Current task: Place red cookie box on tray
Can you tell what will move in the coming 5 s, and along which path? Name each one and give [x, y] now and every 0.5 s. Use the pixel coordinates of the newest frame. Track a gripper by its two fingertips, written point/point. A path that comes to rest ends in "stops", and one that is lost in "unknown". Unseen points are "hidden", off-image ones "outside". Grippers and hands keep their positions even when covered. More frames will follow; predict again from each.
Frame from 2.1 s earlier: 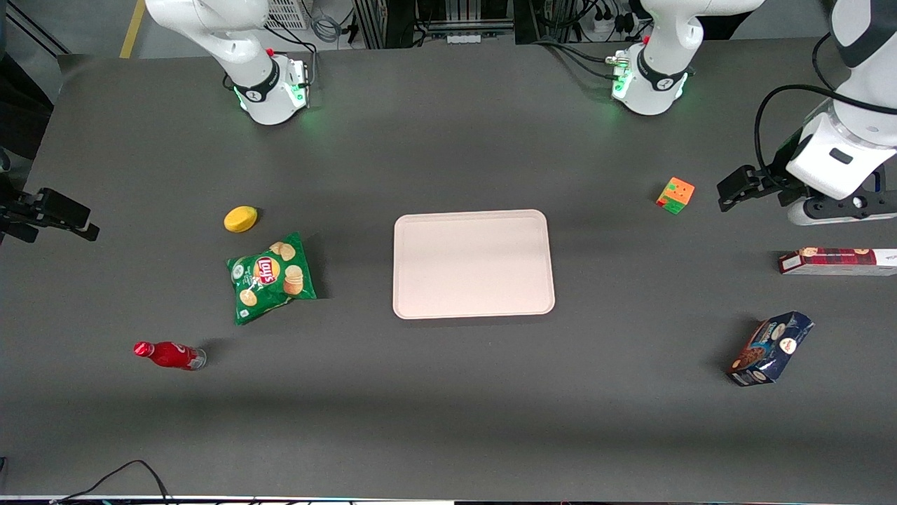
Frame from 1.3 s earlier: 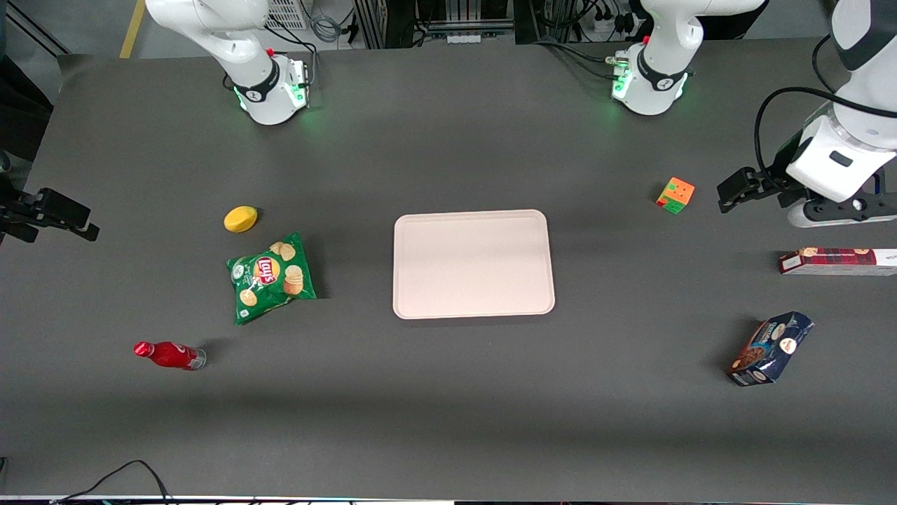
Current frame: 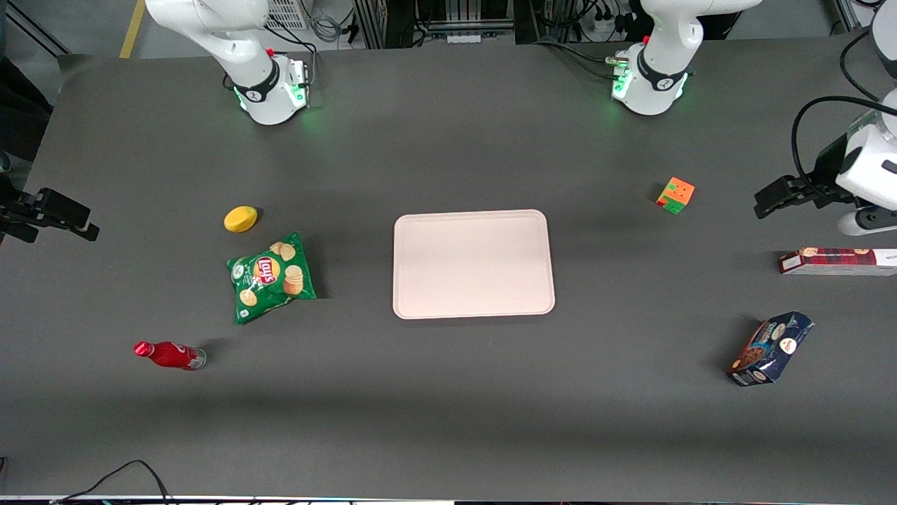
gripper: [757, 214]/[812, 204] [796, 217]/[853, 207] [877, 204]/outside outside outside outside [871, 232]/[884, 271] [866, 241]/[877, 279] [852, 235]/[860, 272] [845, 229]/[852, 265] [846, 243]/[850, 261]

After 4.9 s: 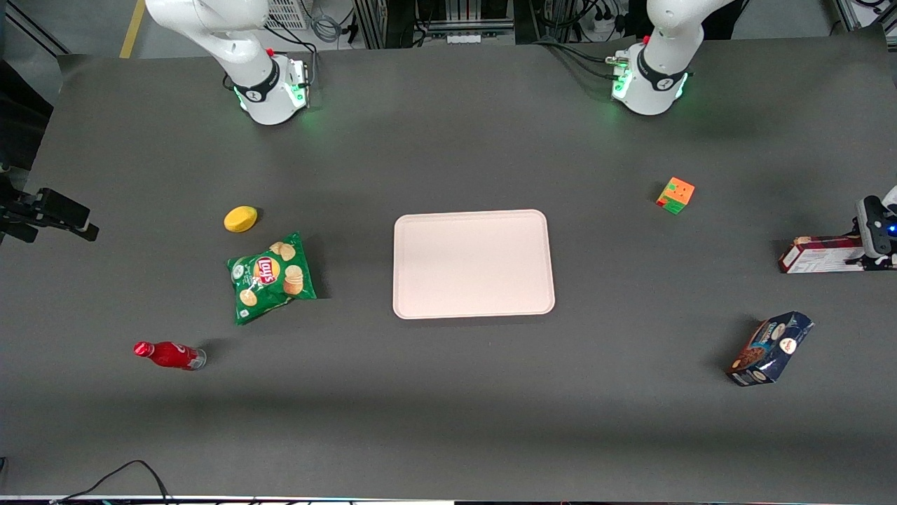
red cookie box: [842, 254] [843, 257] [880, 273] [887, 279] [893, 286] [856, 284] [809, 279] [762, 275] [670, 253] [586, 240] [539, 246]
gripper: [844, 237]/[850, 262] [851, 252]/[854, 262] outside outside outside outside [856, 261]/[870, 272] [763, 266]/[777, 272] [665, 252]/[680, 253] [560, 230]/[574, 229] [520, 225]/[532, 224]

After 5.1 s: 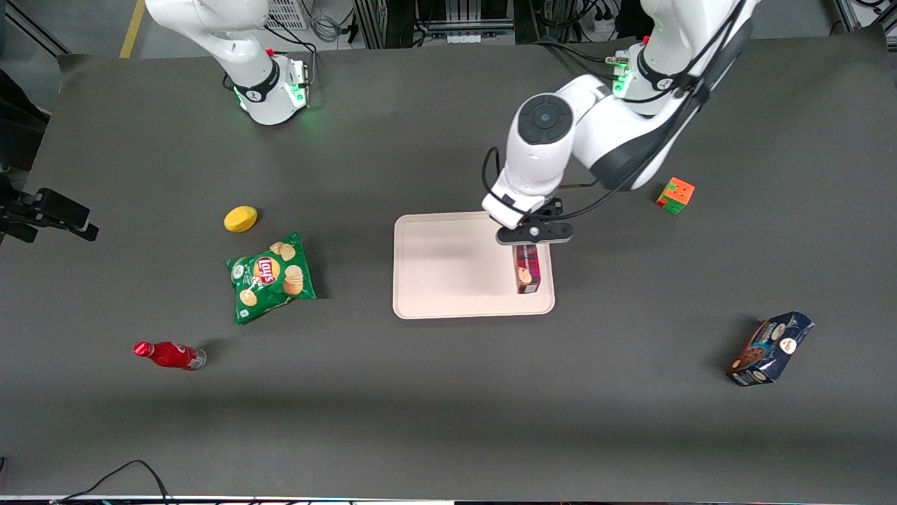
gripper: [516, 228]/[527, 227] [512, 239]/[522, 239] [511, 243]/[522, 243] [511, 250]/[521, 250] [510, 254]/[527, 253] [502, 254]/[539, 253] [508, 257]/[548, 254] [521, 227]/[572, 228] [663, 218]/[724, 226] [780, 222]/[843, 226] [753, 209]/[813, 213]

